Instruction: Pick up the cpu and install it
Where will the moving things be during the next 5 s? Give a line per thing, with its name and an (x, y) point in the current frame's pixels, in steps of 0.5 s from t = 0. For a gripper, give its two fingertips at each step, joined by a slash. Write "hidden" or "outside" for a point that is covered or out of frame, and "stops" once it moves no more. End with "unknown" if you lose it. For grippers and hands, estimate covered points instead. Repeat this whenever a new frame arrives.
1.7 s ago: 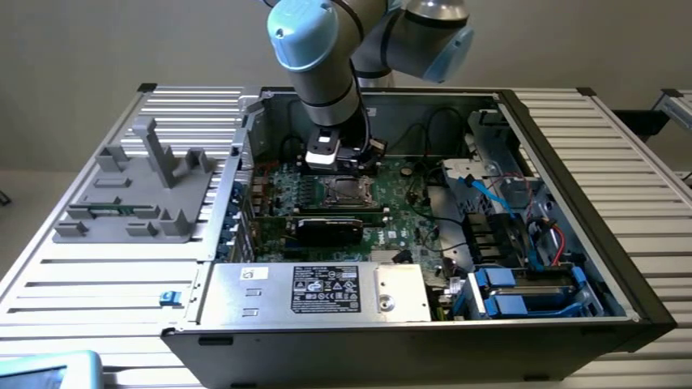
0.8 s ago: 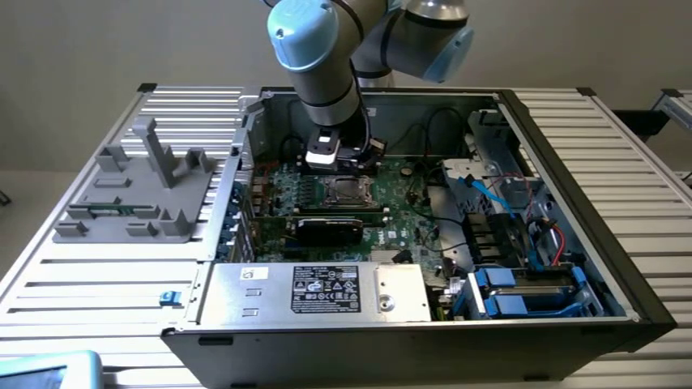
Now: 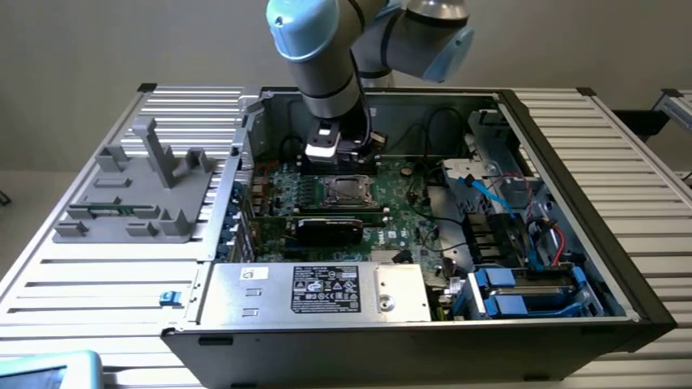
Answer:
gripper: (358, 167)/(358, 167) (358, 158)/(359, 158) (358, 154)/(359, 154) (356, 159)/(357, 159) (352, 164)/(353, 165) (347, 166)/(347, 166) stops

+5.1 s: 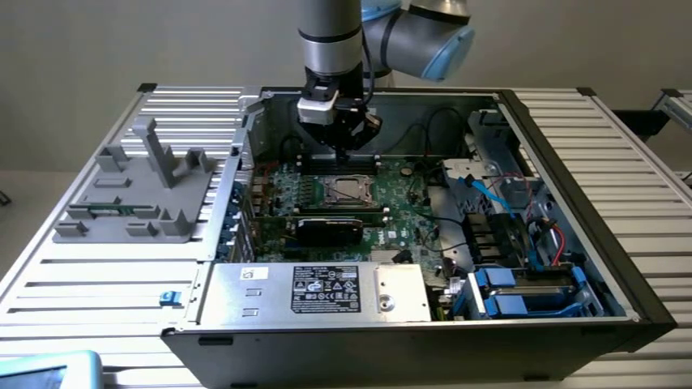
gripper: (343, 163)/(343, 164) (341, 163)/(342, 164) (335, 164)/(335, 164) (334, 162)/(335, 162) (336, 161)/(337, 161) (333, 162)/(334, 163) (333, 166)/(334, 166) (333, 172)/(333, 172) stops

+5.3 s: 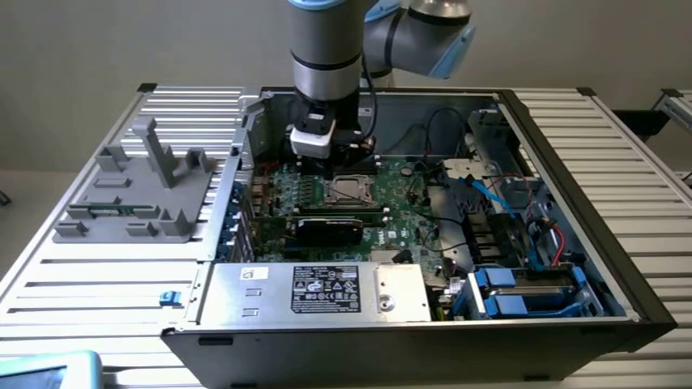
gripper: (330, 177)/(331, 177) (330, 180)/(331, 180) (330, 184)/(331, 184) (329, 187)/(330, 187) (328, 190)/(328, 190) (324, 193)/(325, 194) stops

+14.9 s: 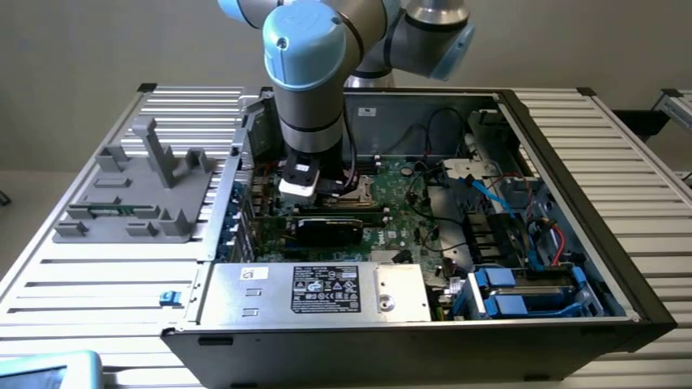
gripper: (320, 203)/(321, 203) (320, 202)/(321, 202) (319, 202)/(320, 202) (319, 202)/(320, 202) (319, 202)/(319, 202) (319, 203)/(319, 203) (318, 201)/(319, 201) (318, 192)/(319, 192) (321, 182)/(322, 182) (327, 175)/(328, 175) (328, 174)/(329, 175)

